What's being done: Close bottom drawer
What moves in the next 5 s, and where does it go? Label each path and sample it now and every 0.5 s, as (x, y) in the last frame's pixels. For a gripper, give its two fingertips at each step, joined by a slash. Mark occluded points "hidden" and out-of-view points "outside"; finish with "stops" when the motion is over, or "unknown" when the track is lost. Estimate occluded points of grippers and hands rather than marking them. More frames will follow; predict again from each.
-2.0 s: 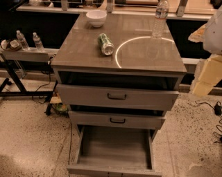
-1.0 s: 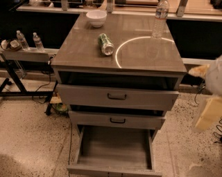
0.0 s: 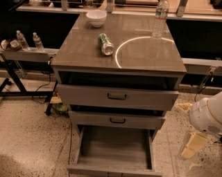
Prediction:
robot gripper with yellow fingers: (176, 105)/(181, 158) (170, 117)/(172, 169) (163, 126)/(162, 174) (154, 133)/(152, 176) (152, 135)/(148, 176) (147, 139)/(144, 176) (142, 146)/(139, 176) (142, 145)/(134, 176) (143, 146)/(132, 176) (144, 149)/(134, 176) (144, 151)/(136, 176)

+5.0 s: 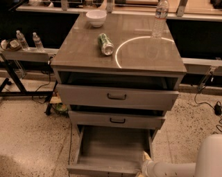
gray drawer with black handle: (115, 152) (115, 151) (115, 146) (116, 141) (116, 140) (116, 140) (116, 140) (116, 140) (116, 140) (116, 139) (116, 139)
robot gripper with yellow fingers: (144, 151)/(136, 176) (135, 153)/(130, 174) (131, 153)/(128, 165) (128, 152)/(127, 156) (125, 148)/(125, 151) (128, 150)/(126, 157) (132, 156)/(131, 158) (132, 157)/(131, 160) (133, 157)/(132, 159) (135, 156)/(134, 158) (137, 155)/(135, 157)

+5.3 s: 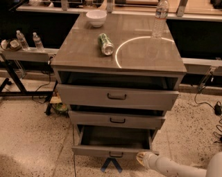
gray drawer with black handle: (116, 138) (116, 137) (116, 137) (116, 134) (116, 131) (116, 128) (116, 127) stops
robot gripper with yellow fingers: (138, 154)/(136, 157) (137, 153)/(135, 156) (136, 152)/(135, 155) (132, 147)/(131, 150) (128, 143)/(127, 145) (125, 139)/(124, 141) (124, 136)/(123, 139) (125, 135)/(124, 138) (130, 136)/(129, 138) (136, 136)/(135, 139) (142, 137)/(140, 140)

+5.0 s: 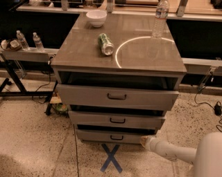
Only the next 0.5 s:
robot gripper with yellow fingers: (142, 137)/(140, 140) (157, 140)/(156, 143)

